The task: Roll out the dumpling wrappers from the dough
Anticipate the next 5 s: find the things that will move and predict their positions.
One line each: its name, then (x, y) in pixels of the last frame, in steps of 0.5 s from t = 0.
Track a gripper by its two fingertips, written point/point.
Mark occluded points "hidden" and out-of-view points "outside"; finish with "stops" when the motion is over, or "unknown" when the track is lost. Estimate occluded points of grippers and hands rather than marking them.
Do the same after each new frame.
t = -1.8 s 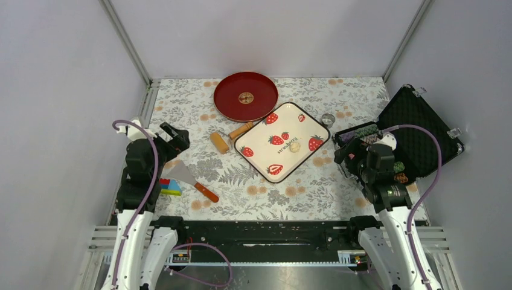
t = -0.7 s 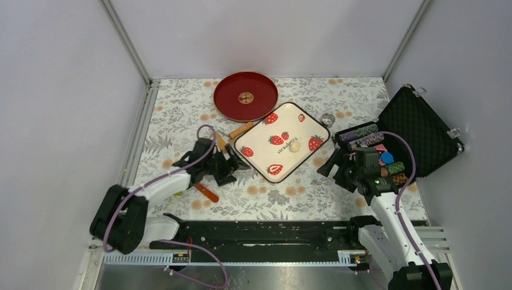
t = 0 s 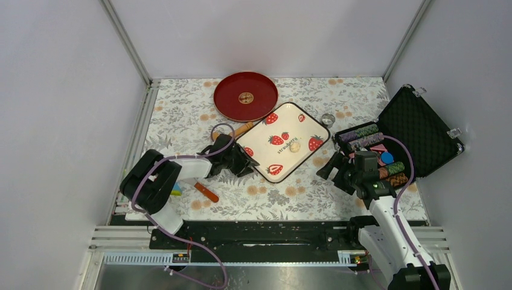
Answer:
strawberry-print tray: (282, 142) (283, 141) (283, 155) (284, 167) (281, 169) stops
piece of dough: (294, 147) (295, 146) (294, 162) (291, 177) (285, 182) stops
robot's left gripper: (253, 169)/(258, 164) (255, 165)/(256, 164) (251, 175)/(252, 175) (243, 186)/(244, 185) (233, 177)/(234, 177) (234, 174)/(235, 173) (228, 165)/(244, 161) (215, 160)/(229, 151) (206, 163)/(224, 155) (218, 140)/(230, 135) (225, 137)/(231, 135)

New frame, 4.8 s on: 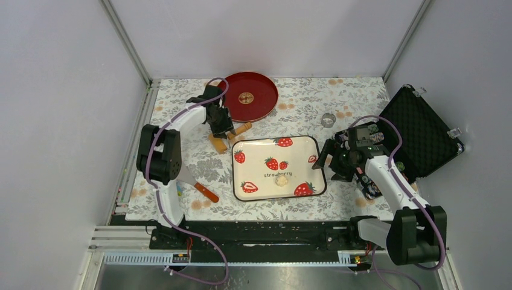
wooden dough roller: (228, 137) (228, 137) (227, 137) (222, 136) (214, 135) (227, 167) (241, 184) (248, 190) stops
robot's left gripper: (227, 137)/(234, 133) (226, 141)/(231, 139) (230, 143)/(230, 143) (222, 136)/(223, 135) (214, 143)/(215, 142) (224, 175)/(224, 175) (239, 193)/(239, 193) (244, 198)/(244, 198) (246, 200)/(246, 200) stops
robot's right gripper: (313, 167)/(331, 177) (314, 170)/(332, 179) (314, 169)/(333, 178) (314, 165)/(333, 174) (314, 163)/(333, 172) (306, 161)/(324, 169) (276, 164)/(289, 170) (260, 176)/(271, 182) (253, 184)/(262, 189) (250, 183)/(258, 188) (252, 186)/(258, 190)

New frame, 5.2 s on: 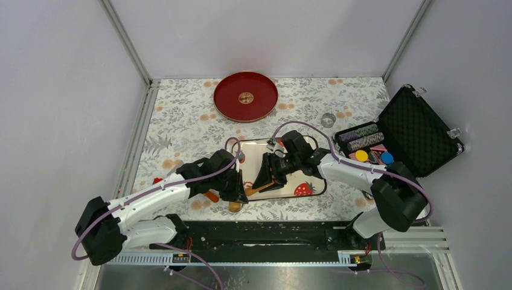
wooden dough roller: (251, 191) (251, 193) (252, 193) (252, 193) (255, 194) (265, 187) (276, 184) (282, 179) (283, 174) (285, 175) (292, 175)
robot's left gripper: (247, 201)/(247, 201) (246, 203)/(247, 203) (247, 203)/(248, 203) (247, 203)/(247, 203) (244, 198)/(260, 199) (255, 176)/(269, 172) (234, 168)/(248, 162) (233, 178)/(242, 174) (237, 178)/(240, 177) (238, 180)/(239, 179) (230, 185)/(232, 185)
robot's right gripper: (253, 187)/(259, 190) (253, 188)/(259, 191) (254, 191)/(261, 194) (253, 190)/(258, 193) (256, 193)/(261, 195) (267, 186)/(273, 186) (280, 184)/(286, 184) (286, 178)/(292, 179) (287, 174)/(293, 175) (291, 174)/(297, 173) (297, 174)/(303, 174)

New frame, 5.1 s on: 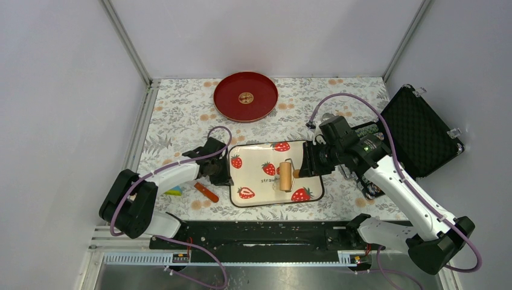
piece of dough: (278, 186) (278, 187) (278, 187) (277, 186) (274, 184) (271, 181) (271, 178) (269, 169) stops
wooden dough roller: (295, 175) (298, 171) (292, 177) (291, 177) (290, 170) (287, 169) (284, 174) (282, 164) (281, 158) (278, 157) (276, 159)
robot's right gripper: (300, 174)/(306, 173) (302, 170)/(308, 168) (294, 175)/(301, 173) (291, 178)/(298, 176) (286, 169)/(293, 167) (290, 170)/(297, 168) (280, 181)/(286, 178) (281, 167)/(288, 164) (280, 159)/(287, 157) (276, 156)/(283, 154) (276, 157)/(283, 155)

